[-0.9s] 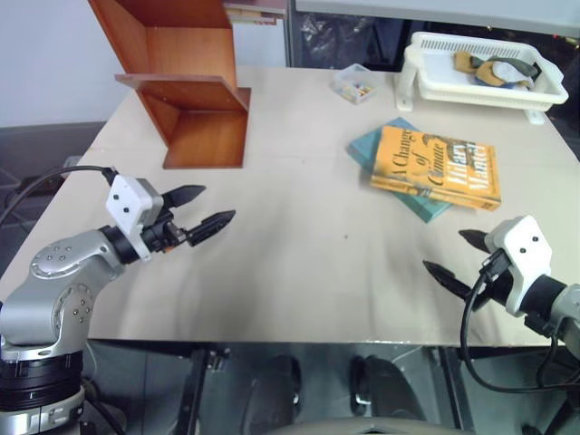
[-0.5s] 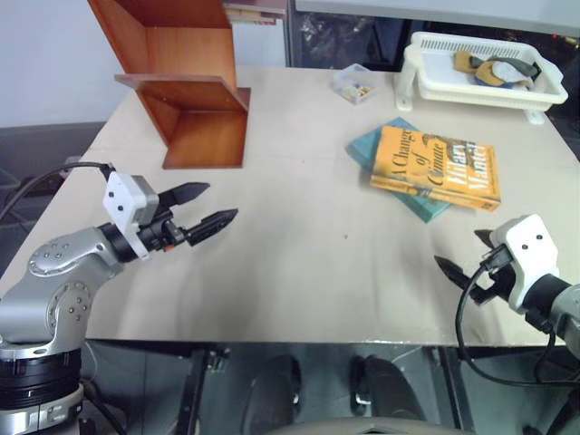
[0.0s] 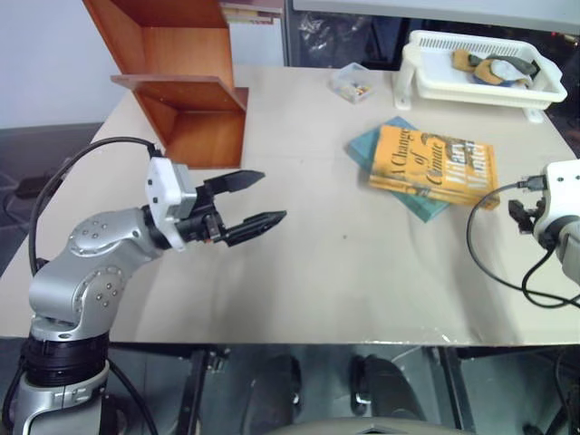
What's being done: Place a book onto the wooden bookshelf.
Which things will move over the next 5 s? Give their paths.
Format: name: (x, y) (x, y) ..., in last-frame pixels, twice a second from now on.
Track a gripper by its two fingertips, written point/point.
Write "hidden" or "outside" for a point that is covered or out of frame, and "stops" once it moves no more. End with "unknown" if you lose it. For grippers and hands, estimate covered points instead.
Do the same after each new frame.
orange hardcover book: (436, 168) (428, 165) (402, 160) (405, 161) (405, 161) (405, 161) (406, 160) (418, 160) (372, 121) (325, 60) (235, 41)
left gripper: (266, 174)/(287, 213) (268, 172)/(291, 211) (269, 179)/(294, 214) (290, 172)/(317, 186) (362, 166)/(364, 177) (391, 160)/(386, 177) (393, 165)/(390, 175) (395, 164)/(392, 173) (339, 134)/(335, 137) (289, 71)/(281, 64) (213, 45)/(205, 30)
right gripper: (510, 201)/(547, 186) (493, 200)/(518, 184) (449, 200)/(476, 183) (435, 213)/(471, 195) (419, 211)/(466, 185) (410, 207)/(460, 181) (415, 211)/(467, 188) (415, 209)/(468, 183) (417, 204)/(468, 178) (399, 190)/(446, 158) (372, 174)/(411, 126)

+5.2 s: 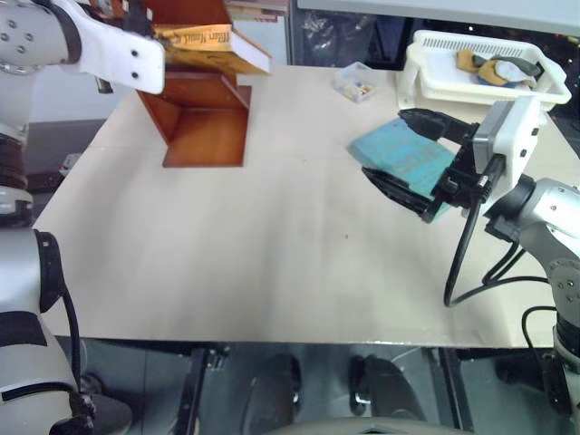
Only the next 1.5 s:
orange hardcover book: (188, 48) (176, 64) stops
left gripper: (174, 50)/(169, 34) (156, 68)/(149, 47) (171, 113)/(179, 107) (213, 177)/(246, 204)
right gripper: (362, 168)/(398, 112) (355, 172)/(389, 114) (370, 191)/(404, 144) (387, 216)/(420, 181)

